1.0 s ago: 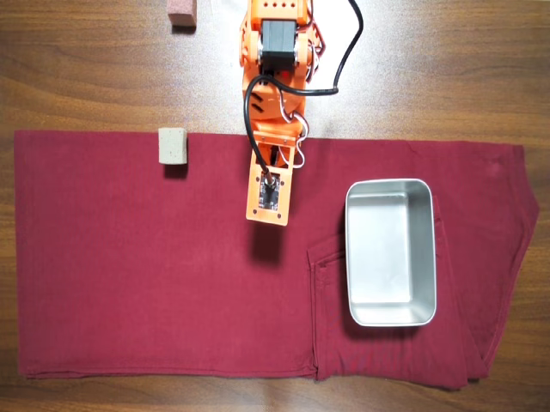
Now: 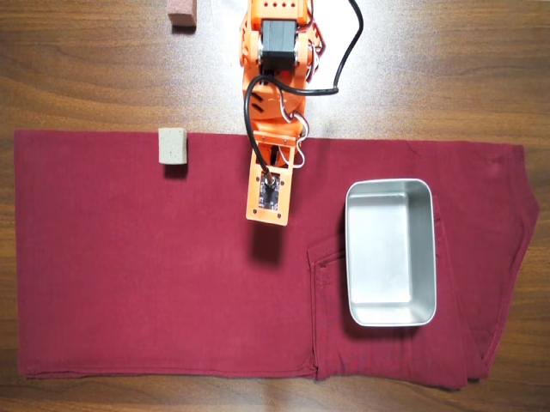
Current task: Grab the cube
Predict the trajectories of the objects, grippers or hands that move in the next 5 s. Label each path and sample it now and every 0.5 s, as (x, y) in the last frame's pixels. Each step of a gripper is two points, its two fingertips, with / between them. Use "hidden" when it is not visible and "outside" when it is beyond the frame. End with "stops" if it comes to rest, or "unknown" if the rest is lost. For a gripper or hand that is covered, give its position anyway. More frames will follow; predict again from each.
gray cube: (173, 146) (173, 146) (173, 146) hidden hidden (173, 146) hidden (302, 257) hidden hidden hidden
orange robot gripper: (269, 161)/(276, 162) (269, 161)/(276, 162) (225, 164)/(240, 165) (158, 167)/(187, 169) (158, 159)/(194, 163) (159, 151)/(202, 158) (157, 148)/(180, 156) (288, 259)/(317, 262) (382, 254)/(408, 250) (353, 268)/(375, 265) (324, 282)/(342, 280)

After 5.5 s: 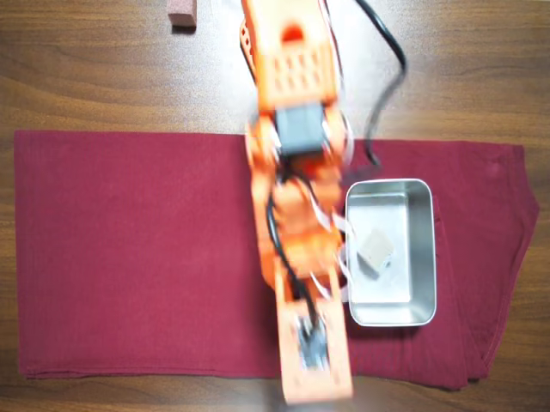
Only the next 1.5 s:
orange robot gripper: (296, 295)/(309, 294) (273, 189)/(281, 189) (268, 164)/(275, 164) (267, 161)/(274, 162)

